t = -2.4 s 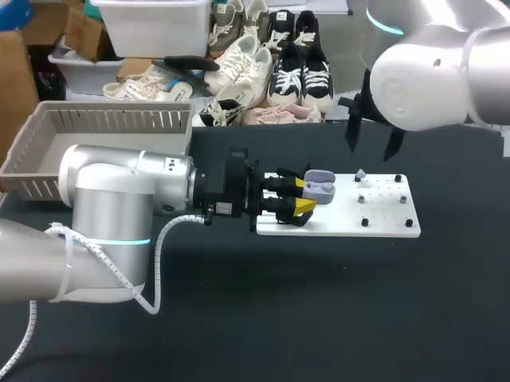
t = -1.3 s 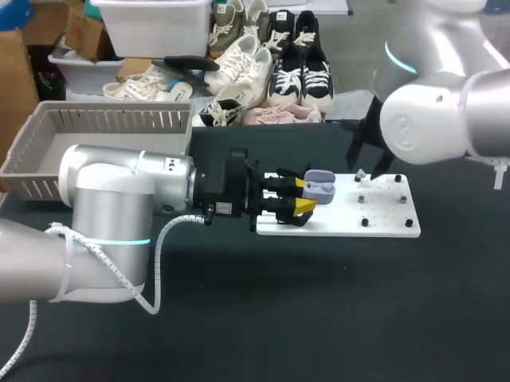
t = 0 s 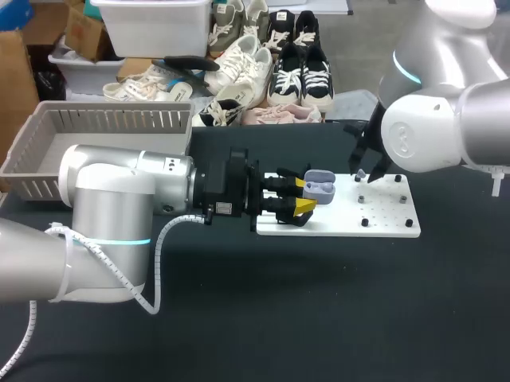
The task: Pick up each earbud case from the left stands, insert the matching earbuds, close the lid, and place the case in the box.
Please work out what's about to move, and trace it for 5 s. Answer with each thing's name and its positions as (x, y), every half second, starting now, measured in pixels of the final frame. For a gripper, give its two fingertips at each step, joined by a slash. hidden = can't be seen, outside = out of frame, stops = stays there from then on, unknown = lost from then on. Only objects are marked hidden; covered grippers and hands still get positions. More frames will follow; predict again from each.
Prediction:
robot's right gripper: (355, 173)/(369, 180) (355, 174)/(367, 180) (359, 177)/(365, 179) (359, 175)/(364, 178) (368, 173)/(368, 173) (361, 173)/(377, 180) (356, 172)/(372, 179) (355, 174)/(370, 180) (355, 172)/(369, 178) (356, 173)/(368, 177) (360, 175)/(366, 177)

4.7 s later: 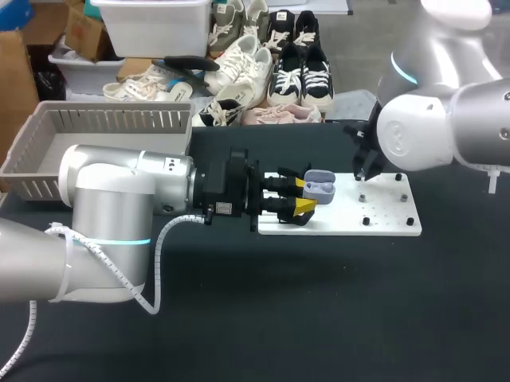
lavender earbud: (361, 174) (365, 169) (370, 164) (377, 156) (387, 146) (389, 143) (384, 131) (386, 140) (380, 143) (359, 149) (335, 161)
robot's right gripper: (359, 175)/(366, 177) (360, 175)/(366, 177) (365, 169)/(371, 172) (376, 152)/(383, 155) (386, 143)/(393, 145) (389, 146)/(397, 148) (384, 131)/(392, 132) (386, 142)/(395, 143) (383, 141)/(392, 141) (357, 138)/(366, 138) (330, 163)/(339, 161)

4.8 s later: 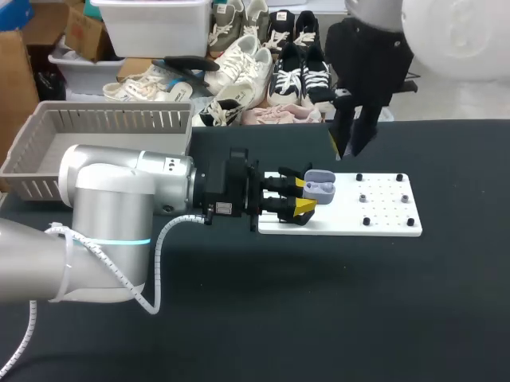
lavender earbud: (345, 153) (320, 173) (316, 179) (319, 178) (316, 177) (316, 177) (316, 181) stops
robot's right gripper: (344, 152)/(353, 150) (316, 172)/(325, 171) (312, 180)/(320, 178) (315, 177)/(323, 176) (312, 178)/(321, 177) (311, 178)/(320, 177) (312, 182)/(320, 180) (312, 180)/(320, 179) (314, 185)/(323, 184) (314, 187)/(324, 185) (304, 184)/(329, 181)

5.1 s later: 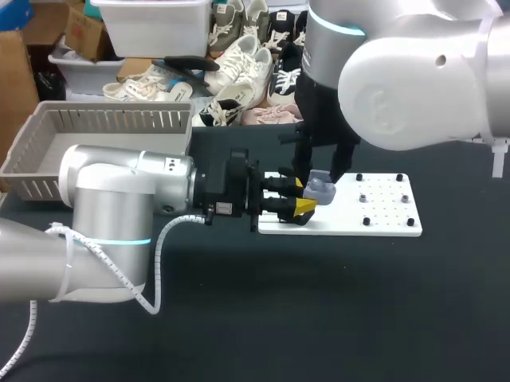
robot's right gripper: (306, 184)/(332, 180) (319, 174)/(355, 170) (322, 181)/(367, 173) (326, 186)/(370, 178) (328, 188)/(379, 180) (331, 188)/(382, 182) (330, 189)/(381, 183) (326, 188)/(376, 182) (330, 159)/(382, 159) (325, 154)/(376, 157) (322, 164)/(372, 167)

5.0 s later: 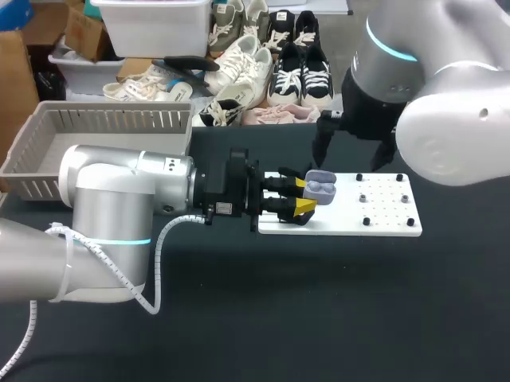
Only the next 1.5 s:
lavender earbud case: (320, 188) (320, 191) (319, 187) (265, 156)
robot's left gripper: (314, 191)/(314, 202) (314, 191)/(314, 203) (313, 187)/(313, 198) (258, 156)/(260, 167)
robot's right gripper: (322, 164)/(372, 167) (327, 173)/(378, 177) (347, 146)/(400, 152) (375, 144)/(428, 152)

